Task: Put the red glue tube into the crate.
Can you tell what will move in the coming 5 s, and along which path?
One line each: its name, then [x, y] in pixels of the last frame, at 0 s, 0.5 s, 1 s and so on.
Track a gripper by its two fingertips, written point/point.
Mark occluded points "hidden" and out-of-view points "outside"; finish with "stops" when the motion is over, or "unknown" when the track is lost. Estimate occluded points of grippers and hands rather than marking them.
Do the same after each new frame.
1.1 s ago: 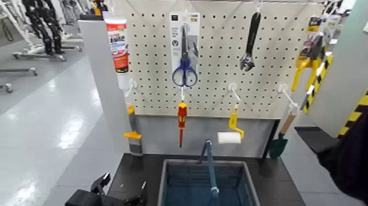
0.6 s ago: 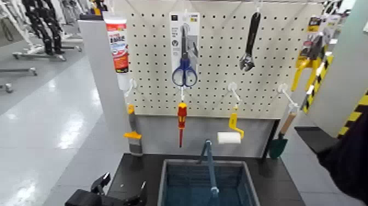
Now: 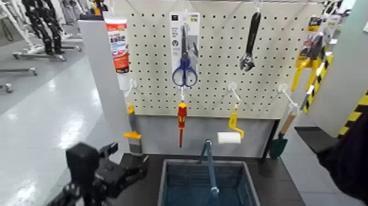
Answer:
red and white glue tube: [119, 49] [119, 49] [119, 49] [119, 49] [119, 49] [121, 49] [122, 48] [121, 41] [127, 28] [134, 29] [148, 67]
robot's left gripper: [117, 149]/[148, 162] [114, 105]/[143, 117] [99, 77]/[129, 88] [90, 58]/[118, 69] [107, 51]/[128, 62] [123, 51]/[134, 57] [128, 49]/[130, 50] [124, 43]/[126, 44] [133, 24]/[136, 25] [139, 26]/[141, 27] [155, 69]/[157, 70]

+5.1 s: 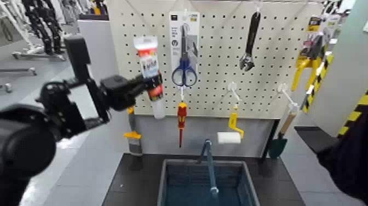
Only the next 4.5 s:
red and white glue tube: [152, 77] [166, 117] [171, 150] [171, 165] [176, 174] [200, 204] hidden hidden hidden hidden
robot's left gripper: [158, 78]/[160, 79] [172, 116]/[173, 117] [176, 148]/[177, 149] [176, 162]/[177, 163] [173, 164]/[178, 166] [165, 161]/[178, 169] [161, 159]/[177, 169] [140, 151]/[165, 168] [106, 167]/[144, 181] [96, 180]/[139, 192]

